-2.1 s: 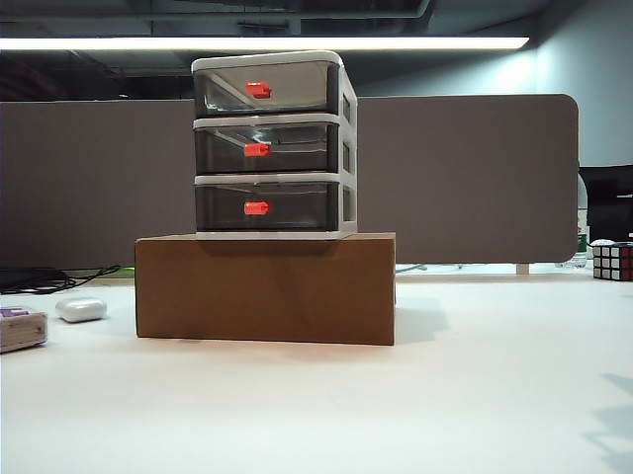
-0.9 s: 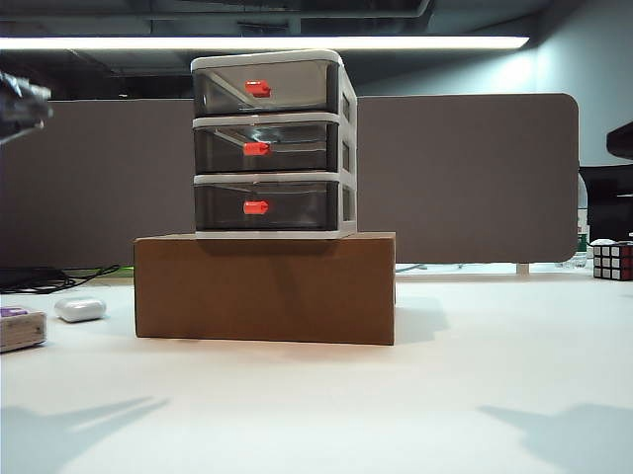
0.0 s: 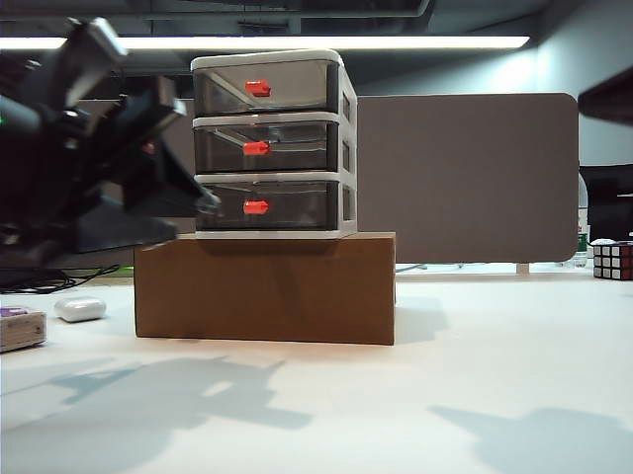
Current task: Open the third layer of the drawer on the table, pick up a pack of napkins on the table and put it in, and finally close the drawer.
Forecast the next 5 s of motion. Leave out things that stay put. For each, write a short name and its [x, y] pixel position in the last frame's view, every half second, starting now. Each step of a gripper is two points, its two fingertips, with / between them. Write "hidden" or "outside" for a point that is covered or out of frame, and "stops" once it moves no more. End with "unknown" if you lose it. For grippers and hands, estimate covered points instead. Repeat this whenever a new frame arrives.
robot's left gripper: [178, 231]/[219, 209] [213, 190]/[248, 172] [221, 209]/[263, 206] [236, 210]/[277, 209] [246, 210]/[275, 210] [247, 210]/[273, 210] [239, 210]/[266, 210] [243, 220]/[268, 219] [244, 211]/[269, 210] [247, 209]/[273, 208] [258, 209]/[262, 209]
robot's right gripper: [587, 110]/[587, 110] [537, 154]/[537, 154] [488, 173]/[488, 173] stops

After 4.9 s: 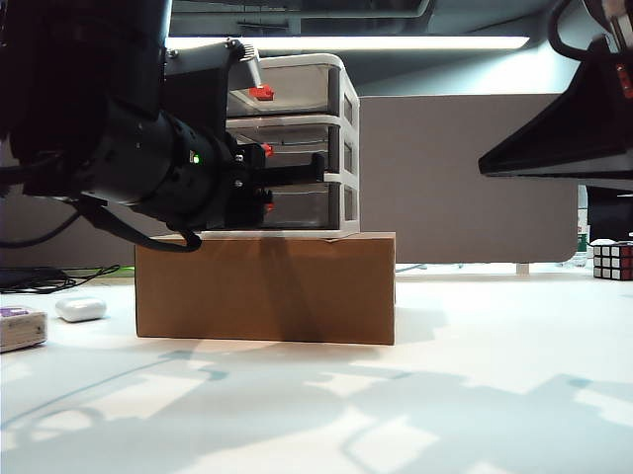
translucent third drawer with red handle: [273, 206] [274, 206] [276, 205] [274, 205] [274, 204] [274, 204] [274, 204] [276, 204] [277, 204] [284, 204] [286, 203]
robot's left gripper: [257, 208]/[263, 208] [267, 214]/[272, 214] [258, 218]/[263, 218] [254, 214]/[258, 214] [249, 214]/[263, 214] [250, 204]/[274, 203] [255, 211]/[279, 211] [258, 208]/[269, 208] [260, 208]/[265, 208] [276, 210]/[281, 210] [274, 210]/[280, 210]
robot's right gripper: [485, 170]/[485, 170] [486, 178]/[486, 178] [484, 179]/[484, 179] [405, 116]/[405, 116] [330, 115]/[330, 115] [310, 105]/[310, 105] [308, 102]/[308, 102] [306, 94]/[306, 94] [301, 105]/[301, 105] [301, 120]/[301, 120] [304, 127]/[304, 127]

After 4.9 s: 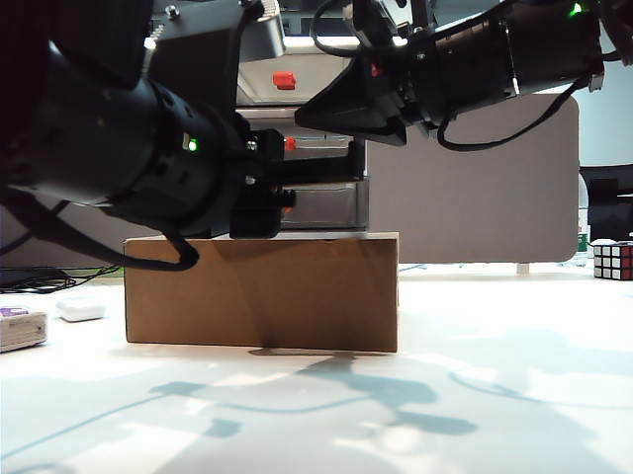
purple and white napkin pack: [20, 329] [20, 329] [20, 329] [20, 329] [20, 329] [20, 329] [20, 329] [21, 328] [22, 327] [23, 328] [45, 200]
robot's left gripper: [276, 212]/[282, 212] [272, 211]/[278, 211] [289, 210]/[296, 210] [227, 152]/[289, 155] outside/[14, 34] outside outside outside outside/[6, 358] outside/[1, 352] [37, 198]/[54, 203]
robot's right gripper: [304, 125]/[304, 125] [305, 132]/[305, 132] [304, 132]/[304, 132] [306, 133]/[306, 133] [299, 134]/[299, 134] [295, 134]/[295, 134] [291, 135]/[291, 135] [292, 145]/[292, 145] [291, 152]/[291, 152] [293, 152]/[293, 152] [296, 106]/[296, 106]

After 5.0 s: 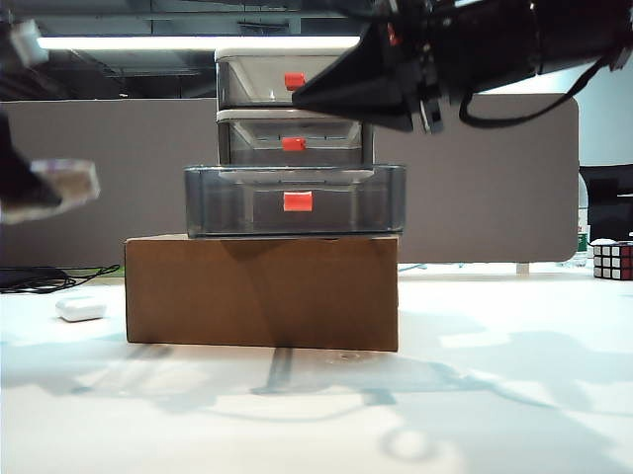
purple and white napkin pack: [46, 190] [153, 55] [296, 110] [299, 157] [300, 201] [300, 202] [298, 203] [288, 203] [284, 204] [288, 205] [292, 205]
robot's left gripper: [40, 188]/[58, 193] [166, 70]/[173, 61] [300, 129]/[316, 125] [296, 163]/[312, 164] [282, 176]/[309, 178] [258, 62]/[261, 58] [221, 165]/[223, 162] [242, 215]/[244, 214] [253, 215]/[255, 215] [266, 248]/[268, 248] [264, 209]/[267, 210]
robot's right gripper: [297, 102]/[297, 102] [314, 46]/[314, 46] [319, 41]/[319, 41] [325, 43]/[325, 43] [325, 43]/[325, 43] [325, 43]/[325, 43] [326, 39]/[326, 39] [327, 41]/[327, 41] [329, 43]/[329, 43] [330, 47]/[330, 47] [334, 61]/[334, 61]

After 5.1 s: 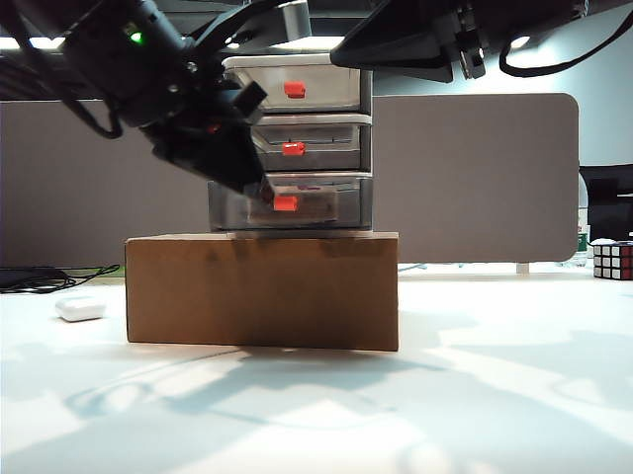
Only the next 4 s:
robot's left gripper: [268, 198]/[271, 199] [279, 186]/[281, 187] [284, 190]/[286, 191] [221, 134]/[223, 134] [45, 5]/[47, 4] [5, 119]/[9, 119] [40, 140]/[43, 140] outside outside
robot's right gripper: [334, 61]/[334, 61] [334, 62]/[334, 62] [334, 63]/[334, 63] outside outside [622, 94]/[622, 94] [610, 165]/[610, 165] outside outside

